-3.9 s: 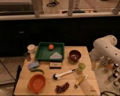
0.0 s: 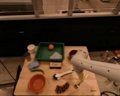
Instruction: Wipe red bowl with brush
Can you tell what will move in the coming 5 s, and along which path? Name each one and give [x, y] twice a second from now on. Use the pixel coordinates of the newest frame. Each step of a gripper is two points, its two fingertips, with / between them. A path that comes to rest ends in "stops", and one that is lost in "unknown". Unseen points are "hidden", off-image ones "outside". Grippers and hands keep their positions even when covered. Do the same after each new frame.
robot's right gripper: [81, 79]/[74, 66] [80, 80]/[72, 68] [79, 81]/[71, 69] [79, 81]/[70, 70] [79, 81]/[70, 70] [79, 80]/[70, 70] [80, 80]/[71, 70] [80, 79]/[71, 70] [81, 79]/[71, 70] [79, 78]/[69, 69] [78, 78]/[68, 69]

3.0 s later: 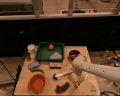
white dish brush: [64, 74] [64, 74] [64, 74] [64, 74] [64, 74] [64, 74] [64, 74] [63, 74] [62, 74] [60, 73] [59, 73]
robot's right gripper: [80, 80]/[71, 70] [80, 79]/[71, 70] [81, 79]/[71, 70] [79, 78]/[69, 69] [78, 78]/[68, 69] [76, 77]/[66, 69] [74, 77]/[64, 69] [71, 75]/[65, 71] [69, 73]/[68, 73] [70, 71]/[70, 71] [71, 70]/[70, 69]

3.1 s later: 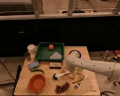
white dish brush: [64, 74] [63, 74] [61, 74] [60, 73] [59, 73] [58, 72] [56, 72] [55, 72] [54, 71] [53, 71] [52, 70]
robot's right gripper: [74, 77]/[64, 70] [70, 75]/[66, 72] [69, 73]/[69, 72] [70, 71]/[70, 71] [71, 69]/[70, 69] [70, 69]/[69, 68] [68, 67]/[67, 66] [65, 65]/[64, 64] [62, 64]/[62, 64] [59, 65]/[58, 64] [56, 66]/[55, 65]

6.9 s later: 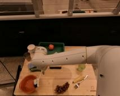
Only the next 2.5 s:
white dish brush: [39, 77] [39, 77] [36, 77] [35, 77] [36, 76] [34, 74]
robot's right gripper: [43, 70]/[42, 70] [43, 70]/[42, 70] [39, 70]/[38, 70] [37, 71]/[36, 70] [38, 70]/[38, 70] [38, 68]/[38, 67]

